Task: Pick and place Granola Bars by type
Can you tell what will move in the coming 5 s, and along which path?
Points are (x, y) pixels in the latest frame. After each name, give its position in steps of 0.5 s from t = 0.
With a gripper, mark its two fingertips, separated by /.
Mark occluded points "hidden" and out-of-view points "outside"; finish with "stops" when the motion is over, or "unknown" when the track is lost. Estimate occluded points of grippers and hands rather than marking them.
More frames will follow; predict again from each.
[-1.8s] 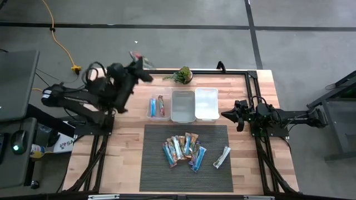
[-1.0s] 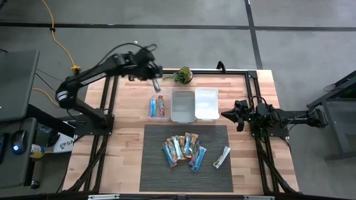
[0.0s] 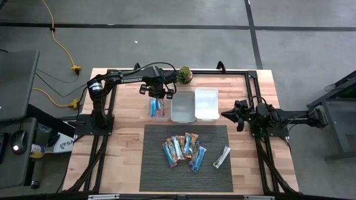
robot's left gripper: (157, 97)/(159, 97) (156, 97)/(163, 99) (159, 88)/(166, 90) (159, 97)/(166, 98) (156, 124)/(162, 122) (161, 141)/(168, 139) (165, 153)/(173, 152) (163, 154)/(171, 153) (162, 153)/(170, 152) (164, 155)/(172, 153) (165, 155)/(170, 154)

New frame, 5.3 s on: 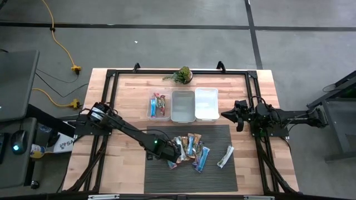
blue granola bar with red end: (170, 157) (178, 158) (202, 156) (219, 152) (219, 122) (189, 69) (154, 79) (156, 90) (157, 101) (159, 106) (160, 108)
robot's left gripper: (167, 155)/(170, 154) (177, 154)/(180, 154) (205, 154)/(207, 156) (223, 148)/(223, 152) (227, 119)/(227, 122) (190, 61)/(192, 63) (151, 69)/(154, 70) (154, 84)/(157, 85) (159, 97)/(162, 97) (156, 105)/(158, 106) (157, 106)/(162, 107)

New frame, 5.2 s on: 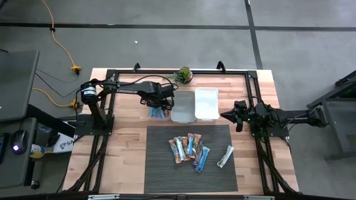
robot's left gripper: (157, 105)/(163, 107) (163, 97)/(171, 99) (179, 116)/(185, 119) (172, 131)/(180, 131) (168, 142)/(176, 142) (170, 145)/(178, 144) (169, 146)/(177, 146) (169, 146)/(177, 145) (169, 147)/(177, 147) (171, 148)/(176, 148) (172, 147)/(175, 147)

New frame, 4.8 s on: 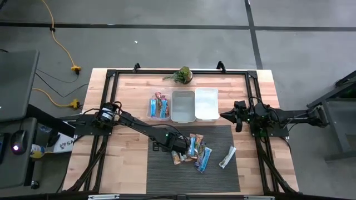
brown granola bar: (175, 152) (181, 156) (187, 159) (195, 157) (200, 125) (201, 108) (202, 107) (202, 106) (204, 106) (207, 106) (209, 105)
robot's left gripper: (171, 148)/(175, 148) (174, 146)/(177, 147) (187, 153)/(189, 154) (198, 152)/(200, 153) (201, 116)/(203, 117) (202, 97)/(204, 98) (208, 93)/(210, 94) (206, 99)/(209, 99) (205, 99)/(208, 100) (205, 99)/(209, 101) (204, 95)/(210, 98)

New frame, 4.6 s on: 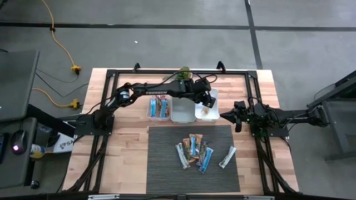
silver granola bar: (182, 156) (182, 156) (182, 156) (182, 156) (182, 156) (182, 156) (183, 156) (183, 157) (194, 154) (208, 149) (220, 140)
robot's left gripper: (204, 99)/(209, 101) (204, 93)/(209, 96) (185, 110)/(193, 112) (183, 140)/(190, 140) (178, 151)/(185, 151) (176, 151)/(183, 150) (178, 153)/(185, 152) (180, 153)/(184, 153) (182, 151)/(186, 151) (201, 143)/(204, 144) (225, 139)/(227, 142)

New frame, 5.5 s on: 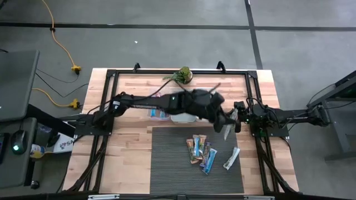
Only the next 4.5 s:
silver granola bar: (231, 123) (223, 98) (211, 93) (208, 102) (206, 106) (205, 106) stops
robot's left gripper: (235, 120)/(236, 122) (225, 87)/(227, 87) (211, 81)/(213, 81) (207, 95)/(210, 96) (207, 100)/(209, 100) (206, 100)/(212, 101) (206, 92)/(213, 94) (186, 102)/(194, 104) (189, 127)/(197, 129) (191, 141)/(199, 143)

